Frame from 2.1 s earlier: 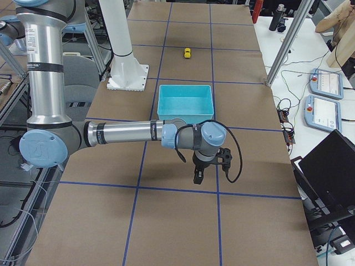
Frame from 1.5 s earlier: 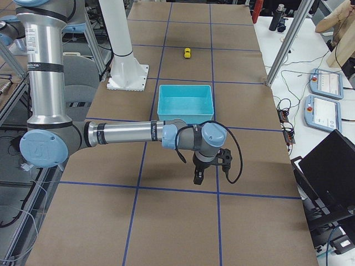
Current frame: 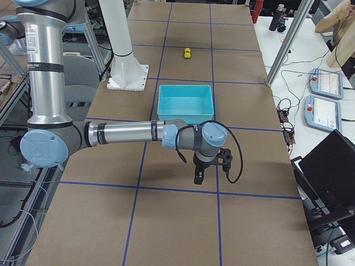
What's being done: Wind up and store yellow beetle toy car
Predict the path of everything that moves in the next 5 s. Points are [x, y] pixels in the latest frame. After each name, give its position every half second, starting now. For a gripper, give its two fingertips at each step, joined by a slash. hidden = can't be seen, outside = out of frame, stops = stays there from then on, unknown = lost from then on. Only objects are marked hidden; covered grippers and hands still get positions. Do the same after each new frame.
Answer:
robot's left gripper: outside outside outside outside outside outside [207, 1]/[203, 6] [204, 14]/[197, 18] [200, 23]/[190, 27] [195, 30]/[184, 32] [191, 34]/[180, 35]
robot's right gripper: [198, 163]/[196, 181] [198, 163]/[196, 181] [199, 162]/[197, 181] [205, 158]/[204, 177] [206, 158]/[206, 176] [205, 160]/[205, 178] [203, 165]/[203, 183] [200, 161]/[200, 179] [195, 163]/[194, 181] [194, 166]/[192, 184] [194, 166]/[192, 185]

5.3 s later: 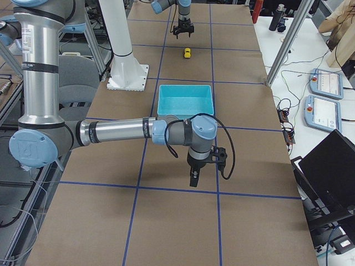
robot's left gripper: [189, 38]/[178, 39] [190, 43]/[179, 43] [193, 48]/[182, 47] [193, 51]/[182, 50] [193, 53]/[182, 52] [193, 55]/[182, 54] [192, 56]/[183, 55] stops

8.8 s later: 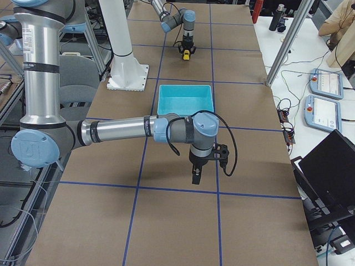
yellow beetle toy car: [186, 55] [186, 54] [186, 53] [186, 51] [186, 49] [186, 49] [185, 49] [184, 48] [184, 47] [183, 46] [183, 44]
robot's left gripper: [189, 59]/[183, 59] [189, 58]/[183, 58] [189, 57]/[183, 57] [189, 56]/[183, 55] [188, 54]/[183, 54] [188, 54]/[182, 53] [188, 54]/[182, 53] [187, 53]/[182, 52] [187, 52]/[181, 51] [186, 50]/[180, 50] [185, 49]/[179, 48]

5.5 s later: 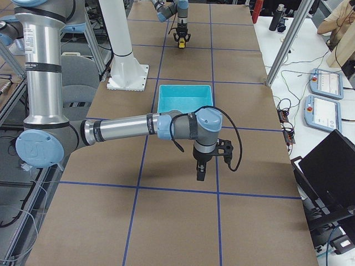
yellow beetle toy car: [182, 43] [181, 41] [179, 44] [179, 57] [178, 70] [178, 79] [178, 84] [178, 88] hidden hidden [178, 88]
robot's left gripper: [184, 47]/[179, 47] [184, 46]/[178, 45] [182, 42]/[176, 42] [184, 38]/[174, 38] [184, 36]/[174, 37] [185, 32]/[175, 33] [188, 23]/[180, 27] [193, 9]/[189, 14] [197, 2]/[196, 6] outside/[201, 3] outside/[201, 2]
robot's right gripper: [200, 161]/[199, 179] [200, 161]/[199, 179] [200, 161]/[199, 179] [200, 161]/[199, 179] [200, 161]/[199, 179] [200, 161]/[199, 179] [200, 161]/[199, 179] [202, 156]/[202, 174] [209, 132]/[214, 148] [208, 101]/[217, 113] [199, 83]/[210, 92]

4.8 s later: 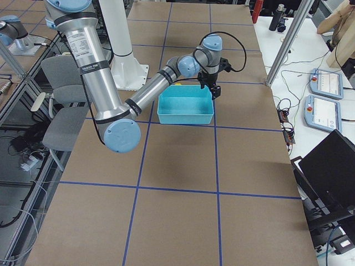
yellow beetle toy car: [178, 88] [178, 88] [178, 88] [178, 88] [178, 88] [178, 88] [178, 88] [178, 88] [177, 87] [179, 83] [183, 76]
robot's right gripper: [203, 89]/[213, 99] [190, 76]/[202, 84] [179, 73]/[193, 77] [174, 73]/[187, 75] [169, 77]/[182, 78] [170, 81]/[183, 81] [172, 85]/[184, 85] [172, 88]/[184, 87] [174, 89]/[181, 89] [174, 83]/[181, 83] [180, 75]/[187, 76]

